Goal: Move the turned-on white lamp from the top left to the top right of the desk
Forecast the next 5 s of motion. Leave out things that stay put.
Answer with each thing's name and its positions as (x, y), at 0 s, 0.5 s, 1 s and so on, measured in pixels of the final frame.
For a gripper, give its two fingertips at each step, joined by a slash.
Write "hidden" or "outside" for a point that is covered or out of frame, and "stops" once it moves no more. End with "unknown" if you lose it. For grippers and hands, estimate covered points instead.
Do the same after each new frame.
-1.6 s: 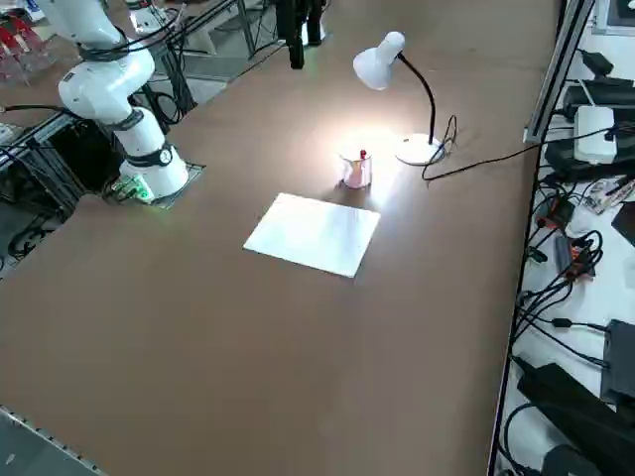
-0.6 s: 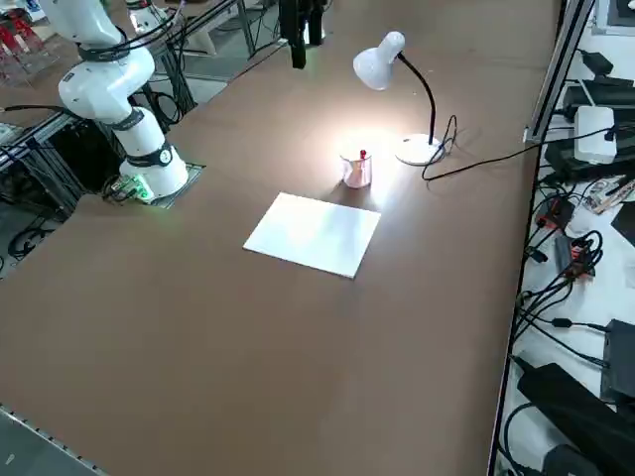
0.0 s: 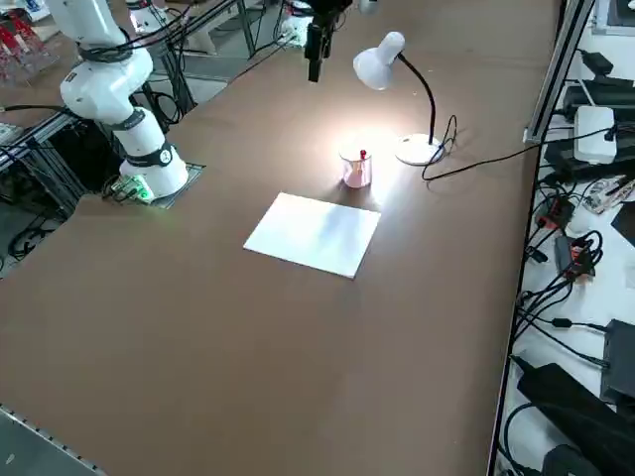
white gooseneck desk lamp: (402, 99) (402, 99) (402, 99) (402, 99) (402, 99) (402, 99) (401, 95) (400, 86) (399, 78) (389, 102) (371, 160)
gripper: (315, 79)/(327, 55) (344, 38)/(356, 18) (365, 24)/(377, 6) (384, 42)/(396, 24) (390, 51)/(402, 33) (393, 56)/(404, 38) (393, 63)/(403, 46) (395, 64)/(403, 51) (398, 47)/(408, 34) (413, 35)/(432, 18) (390, 87)/(424, 70)

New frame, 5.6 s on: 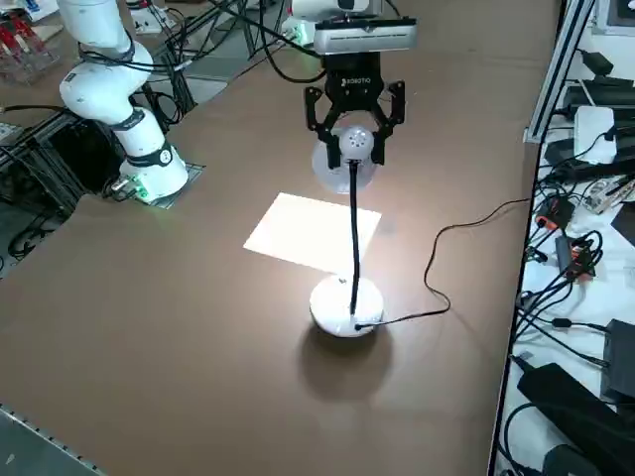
white gooseneck desk lamp: (348, 232) (352, 224) (354, 228) (355, 237) (355, 243) (354, 245) stops
gripper: (335, 170)/(378, 167) (332, 183)/(374, 174) (334, 197)/(375, 186) (331, 210)/(370, 198) (334, 212)/(373, 198) (335, 214)/(373, 200) (336, 213)/(374, 199) (337, 209)/(374, 195) (341, 206)/(377, 192) (340, 206)/(377, 192) (334, 209)/(381, 192)

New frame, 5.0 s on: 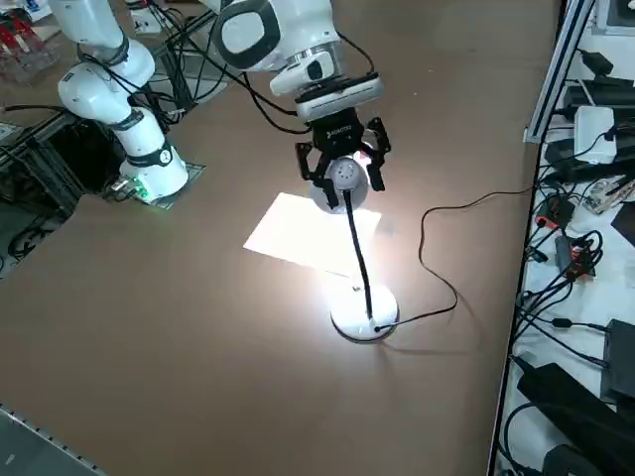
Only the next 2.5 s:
gripper: (334, 209)/(381, 192) (338, 204)/(386, 186) (339, 188)/(392, 166) (298, 166)/(355, 152) (257, 139)/(303, 125) (257, 80)/(285, 53)

